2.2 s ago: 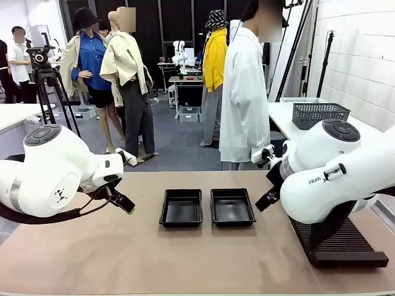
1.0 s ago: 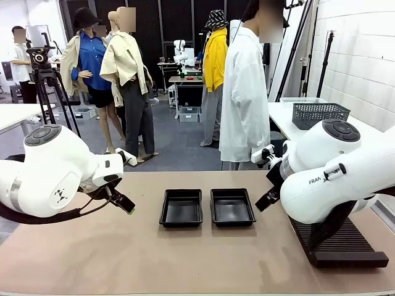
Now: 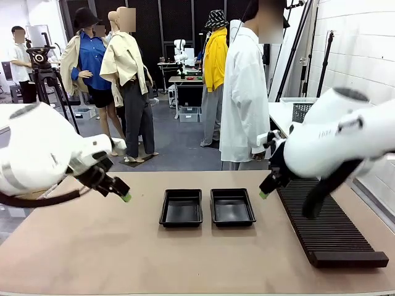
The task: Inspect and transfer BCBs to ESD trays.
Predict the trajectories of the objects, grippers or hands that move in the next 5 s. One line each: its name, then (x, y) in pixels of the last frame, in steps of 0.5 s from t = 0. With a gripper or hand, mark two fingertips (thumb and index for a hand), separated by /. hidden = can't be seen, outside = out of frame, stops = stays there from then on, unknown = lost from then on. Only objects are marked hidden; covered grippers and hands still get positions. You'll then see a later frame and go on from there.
green circuit board: hidden hidden hidden hidden hidden (317, 90) (319, 89) (321, 87) (323, 85) stops
hand on the left: (263, 157)/(259, 161) (293, 132)/(292, 137) (324, 109)/(325, 113) (323, 102)/(323, 107) (321, 95)/(321, 100) (320, 88)/(319, 94) (320, 90)/(321, 94) (320, 90)/(323, 93) (321, 87)/(325, 90) (322, 84)/(326, 87) (327, 81)/(331, 88)
hand on the right: outside outside outside outside outside outside outside (312, 84)/(316, 87) (316, 83)/(321, 83) (321, 81)/(326, 80) (316, 78)/(320, 79)
robot's left gripper: (127, 199)/(107, 194) (104, 170)/(88, 178) (71, 149)/(65, 169) (39, 145)/(40, 169) (22, 138)/(26, 163) (27, 137)/(31, 161) (30, 143)/(33, 166) stops
robot's right gripper: (282, 185)/(263, 194) (298, 164)/(281, 158) (330, 152)/(326, 136) (358, 158)/(366, 138) (367, 165)/(380, 145) (364, 171)/(378, 150) (361, 169)/(374, 149) stops

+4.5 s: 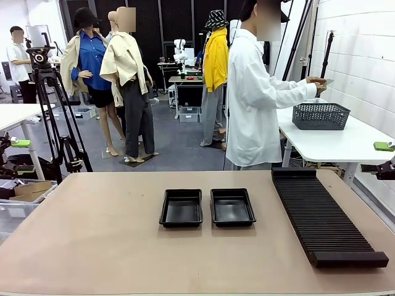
green circuit board: (325, 83) (325, 84) (325, 82) (327, 77) (324, 80) (301, 101) (292, 125) (302, 154) (312, 183) (318, 200) (318, 200)
hand on the left: (322, 84)/(326, 87) (327, 81)/(331, 88) (330, 79)/(335, 85) (330, 76)/(336, 77) (326, 77)/(331, 79) (301, 95)/(305, 99) (290, 117)/(294, 123) (302, 145)/(305, 152) (313, 174)/(317, 182) (312, 180)/(316, 188) (293, 152)/(296, 162)
hand on the right: (321, 81)/(326, 80) (316, 78)/(320, 79) (314, 77)/(317, 79) (315, 77)/(319, 78) outside outside outside outside outside outside outside

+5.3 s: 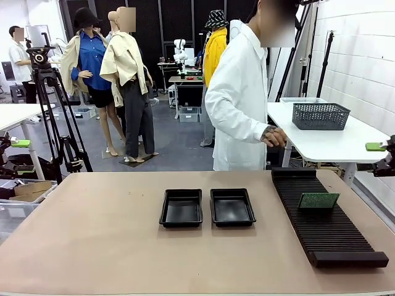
green circuit board: hidden hidden hidden hidden hidden hidden hidden (321, 87) (322, 84) (326, 83) (329, 81)
hand on the left: (281, 135)/(285, 146) (289, 125)/(291, 135) (297, 115)/(298, 125) (305, 105)/(304, 114) (320, 106)/(320, 112) (318, 113)/(321, 118) outside (322, 84)/(323, 89) (323, 81)/(326, 86) (326, 80)/(329, 85) (329, 80)/(332, 85)
robot's right gripper: (357, 167)/(366, 148) (337, 162)/(336, 150) (323, 168)/(320, 167) (327, 172)/(332, 181) (321, 167)/(329, 180) (323, 171)/(335, 185) (321, 173)/(330, 188) (318, 182)/(327, 197) (318, 186)/(326, 201) (317, 188)/(324, 203) (316, 189)/(323, 203)

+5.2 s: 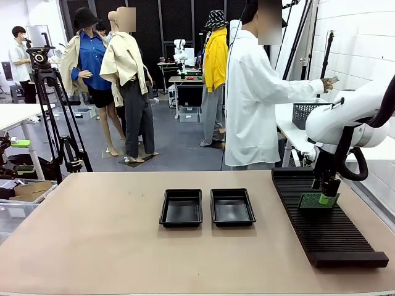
green circuit board: (318, 200) (318, 200) (318, 199) (318, 199) (317, 184) (312, 174) (306, 168) (291, 162) (273, 164) (252, 173) (231, 181)
hand on the right: outside (318, 76)/(323, 78) (320, 76)/(325, 76) (317, 75)/(319, 69) (318, 78)/(322, 78) outside outside outside outside outside outside
robot's right gripper: (316, 189)/(322, 203) (317, 194)/(320, 202) (318, 198)/(318, 198) (318, 197)/(318, 197) (318, 184)/(319, 184) (312, 170)/(312, 170) (305, 166)/(304, 166) (291, 160)/(290, 160) (274, 161)/(273, 161) (257, 167)/(256, 166) (233, 177)/(232, 176)

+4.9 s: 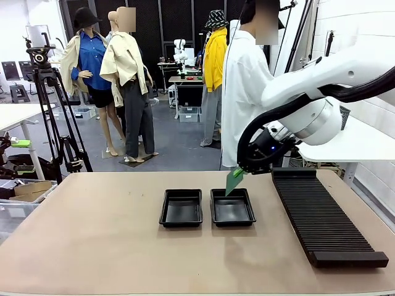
green circuit board: (235, 180) (218, 184) (204, 191) (192, 198) (185, 200) (180, 199) (178, 199) (178, 200) (179, 201) (181, 204) (183, 206)
robot's right gripper: (237, 175)/(237, 175) (219, 181)/(218, 181) (206, 185)/(205, 185) (193, 193)/(193, 192) (186, 194)/(186, 193) (184, 191)/(183, 191) (181, 193)/(181, 193) (181, 193)/(181, 193) (181, 193)/(181, 193) (185, 196)/(180, 193) (194, 196)/(178, 188)

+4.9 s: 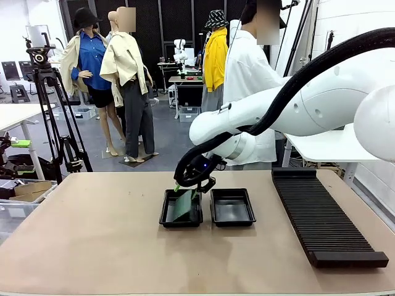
green circuit board: hidden hidden hidden hidden hidden hidden hidden hidden hidden (288, 172) (304, 194)
hand on the left: outside outside outside outside outside outside outside outside (293, 119)/(295, 126) (289, 161)/(293, 169) (303, 184)/(307, 191)
hand on the right: outside outside outside outside outside outside outside outside (285, 117)/(289, 117) (281, 122)/(286, 123) (278, 123)/(283, 124)
robot's left gripper: (30, 146)/(34, 169) (30, 146)/(34, 169) (30, 146)/(34, 169) (30, 146)/(34, 169) (30, 146)/(34, 169) (30, 146)/(34, 169) (37, 145)/(41, 167) (53, 138)/(54, 161) (79, 138)/(72, 160) (95, 141)/(86, 162) (91, 143)/(83, 164)
robot's right gripper: (191, 196)/(177, 189) (202, 192)/(178, 183) (202, 192)/(178, 183) (202, 192)/(178, 183) (202, 192)/(178, 183) (202, 192)/(178, 183) (206, 182)/(183, 171) (233, 176)/(212, 159) (265, 171)/(251, 149) (275, 179)/(261, 156) (298, 212)/(278, 186)

